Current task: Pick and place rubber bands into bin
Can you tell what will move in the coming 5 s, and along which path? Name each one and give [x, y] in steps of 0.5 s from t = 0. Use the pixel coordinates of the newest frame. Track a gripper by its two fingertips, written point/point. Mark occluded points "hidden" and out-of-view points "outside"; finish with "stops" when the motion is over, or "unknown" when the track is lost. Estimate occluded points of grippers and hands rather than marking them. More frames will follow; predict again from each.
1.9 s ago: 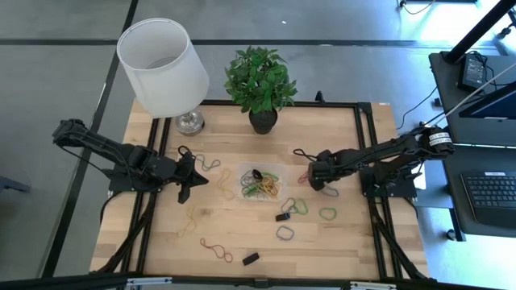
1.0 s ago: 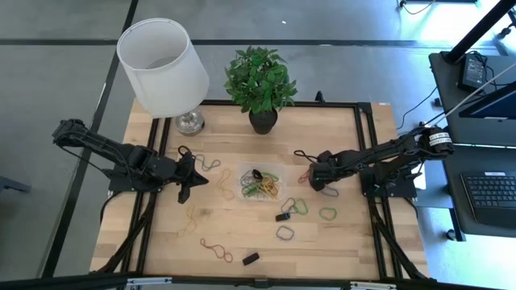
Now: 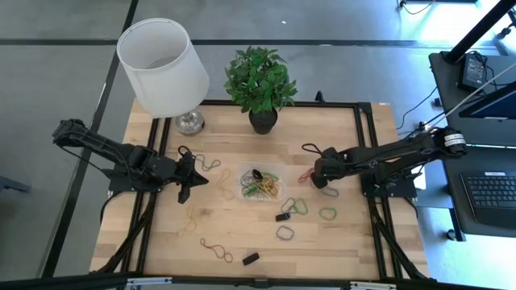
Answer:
red rubber band: [310, 177] [310, 178] [311, 178] [312, 176] [307, 166] [299, 158] [297, 168] [309, 162] [324, 151] [307, 174] [306, 173]
red rubber band: [310, 178] [310, 178] [310, 179] [312, 178] [305, 169] [291, 158] hidden hidden [327, 157] [303, 176] [303, 177]
robot's right gripper: [326, 173]/[327, 173] [322, 170]/[324, 170] [323, 165]/[324, 165] [319, 161]/[319, 161] [314, 145]/[314, 145] [328, 156]/[328, 156] [305, 171]/[305, 171] [322, 146]/[322, 146] [324, 146]/[324, 146] [319, 176]/[319, 175] [322, 184]/[328, 180]

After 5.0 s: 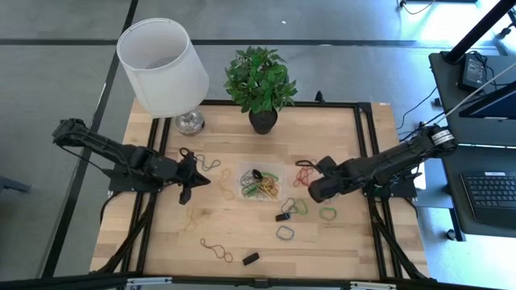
red rubber band: [306, 173] [306, 173] [307, 174] [308, 174] [311, 156] [287, 162] [267, 175] [258, 183] stops
red rubber band: [303, 177] [308, 180] [312, 183] [317, 185] stops
robot's right gripper: [322, 184]/[328, 180] [315, 158]/[323, 154] [315, 164]/[319, 162] [327, 157]/[327, 157] [329, 136]/[329, 136] [291, 156]/[291, 156] [259, 173]/[259, 173] [257, 183]/[257, 183] [254, 186]/[257, 183] [265, 182]/[268, 178] [314, 185]/[316, 183]

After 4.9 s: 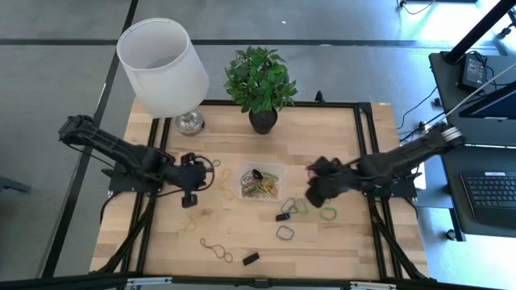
yellow rubber band: [187, 222] [187, 222] [187, 222] [187, 222] hidden hidden hidden hidden [258, 183] stops
robot's left gripper: [206, 185]/[206, 185] [200, 189]/[201, 191] [189, 200]/[195, 204] [185, 213]/[189, 215] [191, 208]/[191, 208] [225, 184]/[225, 184] [256, 169]/[257, 169] [248, 176]/[248, 176] [245, 173]/[246, 173] [246, 166]/[248, 172] [234, 170]/[234, 170]
robot's right gripper: [306, 183]/[308, 181] [326, 185]/[327, 183] [328, 184]/[329, 182] [328, 184]/[329, 182] [328, 184]/[329, 182] [327, 185]/[328, 183] [326, 185]/[327, 183] [325, 185]/[326, 183] [324, 186]/[324, 184] [323, 187]/[324, 185] [312, 186]/[312, 186]

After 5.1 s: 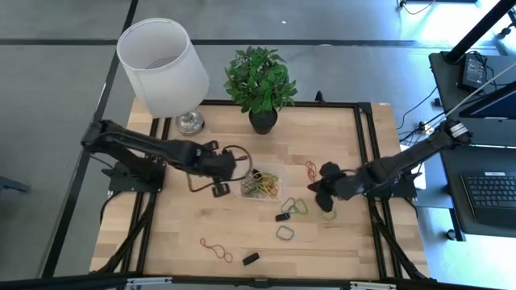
gray rubber band: [285, 233] [285, 233] hidden hidden hidden hidden hidden hidden hidden [260, 183] [260, 183]
robot's left gripper: [229, 170]/[229, 170] [213, 177]/[213, 177] [209, 181]/[209, 181] [211, 181]/[211, 181] [211, 181]/[211, 181] [212, 181]/[212, 181] [212, 181]/[212, 181] [212, 181]/[212, 181] [213, 180]/[213, 181] [220, 186]/[220, 186] [247, 216]/[247, 217]
robot's right gripper: [308, 188]/[308, 188] [297, 212]/[297, 212] [292, 234]/[293, 229] [292, 232]/[293, 229] [286, 224]/[286, 224] [267, 181]/[267, 181] [267, 187]/[267, 187] [271, 188]/[272, 184] [269, 189]/[272, 180] [287, 180]/[289, 173] [326, 179]/[327, 173]

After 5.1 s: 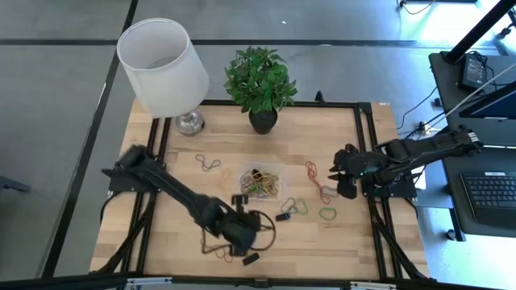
small black block: [251, 259] hidden hidden hidden hidden hidden hidden [258, 196] stops
robot's left gripper: [252, 224]/[252, 224] [249, 249]/[250, 256] [247, 254]/[248, 264] [243, 243]/[243, 243] [256, 186]/[257, 186] [259, 187]/[259, 189] [261, 176]/[261, 183] [238, 177]/[238, 178] [214, 169]/[214, 169] stops
robot's right gripper: [328, 179]/[329, 172] [330, 178]/[331, 172] [330, 178]/[330, 172] [328, 178]/[329, 172] [323, 179]/[324, 173] [320, 182]/[322, 176] [321, 182]/[322, 176] [318, 180]/[318, 180] [311, 194]/[311, 194] [302, 202]/[303, 201] [300, 203]/[302, 201]

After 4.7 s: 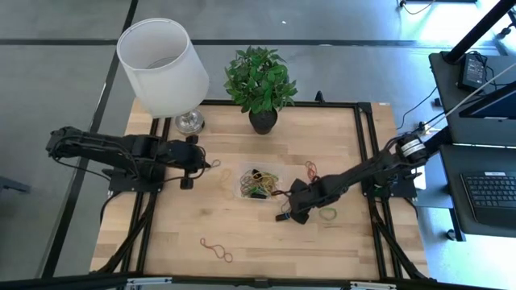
green rubber band: hidden hidden [306, 205] hidden hidden [301, 205] [301, 203] hidden [254, 189] stops
robot's right gripper: [299, 204]/[302, 201] [301, 202]/[302, 202] [297, 189]/[297, 189] [308, 197]/[310, 194] [306, 203]/[307, 197] [305, 200]/[305, 200] [297, 191]/[297, 191] [270, 176]/[270, 176] [263, 183]/[263, 183] [262, 185]/[262, 181] [264, 183]/[265, 176]

